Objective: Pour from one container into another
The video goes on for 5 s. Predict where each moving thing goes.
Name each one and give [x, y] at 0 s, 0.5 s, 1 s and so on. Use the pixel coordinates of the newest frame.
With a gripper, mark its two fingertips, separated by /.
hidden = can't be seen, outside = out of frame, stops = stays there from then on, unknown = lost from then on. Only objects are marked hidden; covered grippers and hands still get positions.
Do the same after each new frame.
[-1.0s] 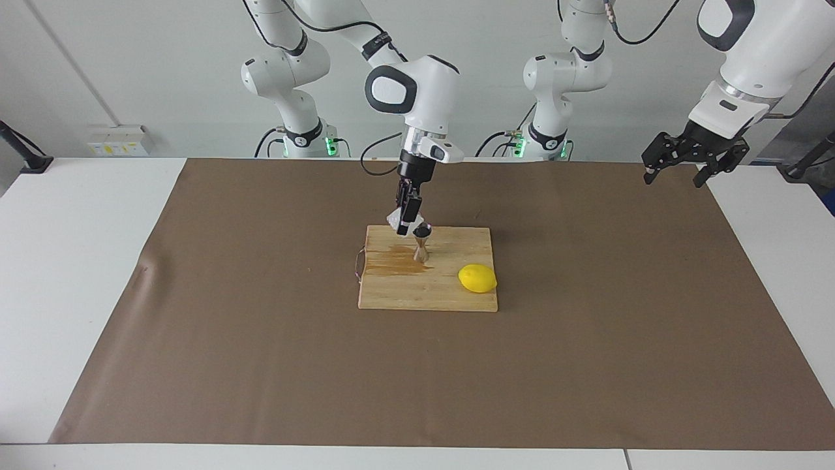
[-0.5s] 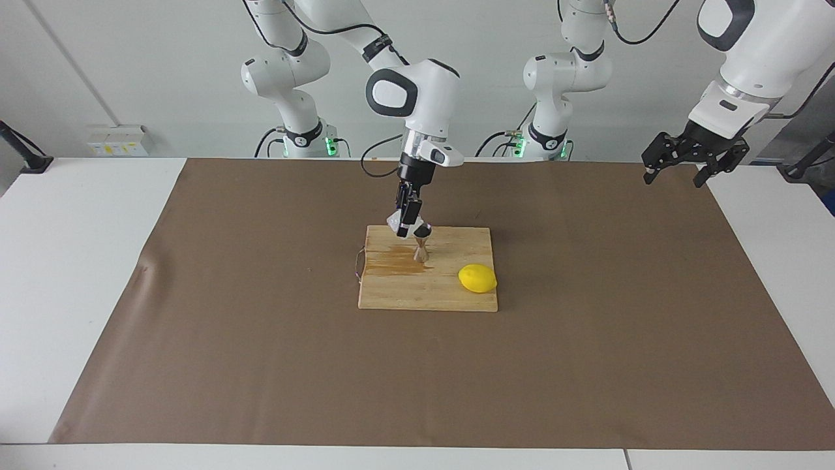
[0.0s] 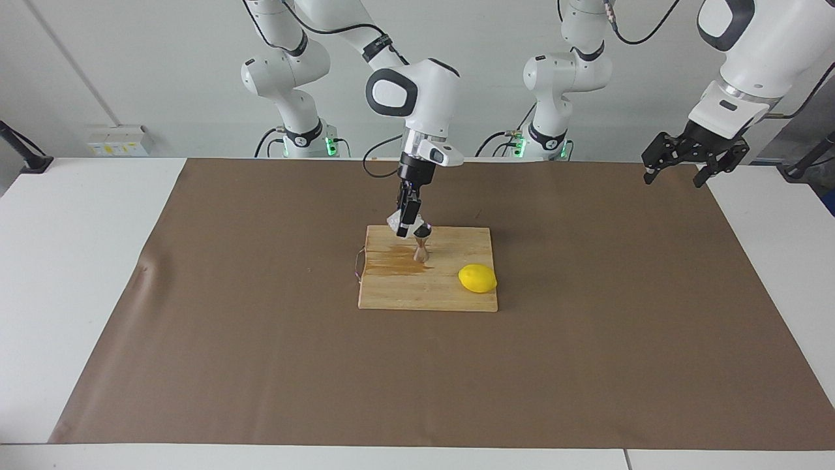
small clear glass cup: [406, 223] [406, 223] [409, 220] [405, 216] [388, 221] [353, 236] [311, 257] [291, 268] [284, 273] stops
robot's right gripper: [401, 237]/[399, 228] [402, 236]/[401, 227] [405, 234]/[405, 224] [402, 230]/[404, 220] [382, 237]/[387, 224] [351, 254]/[359, 239] [309, 275]/[316, 258] [289, 286]/[295, 269] [287, 289]/[293, 270] [266, 290]/[280, 260] [234, 269]/[260, 239]

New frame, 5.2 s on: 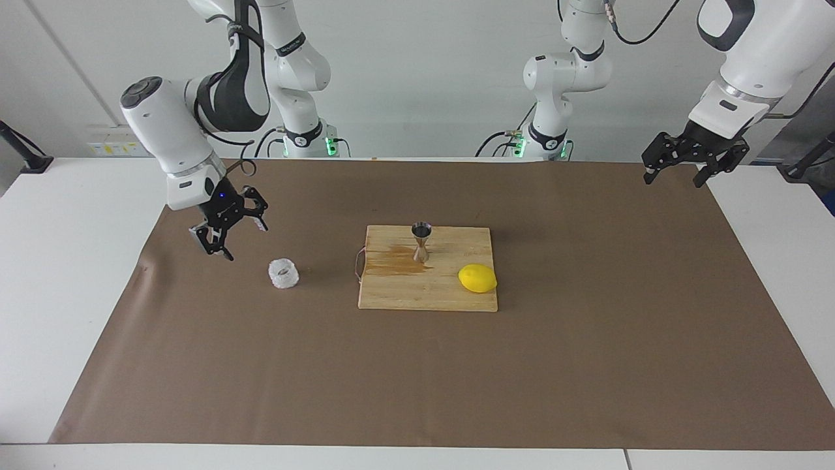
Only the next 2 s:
robot's right gripper: [232, 259]/[264, 232] [232, 229]/[278, 218] [231, 202]/[277, 203] [230, 194]/[275, 199] [221, 183]/[265, 189]

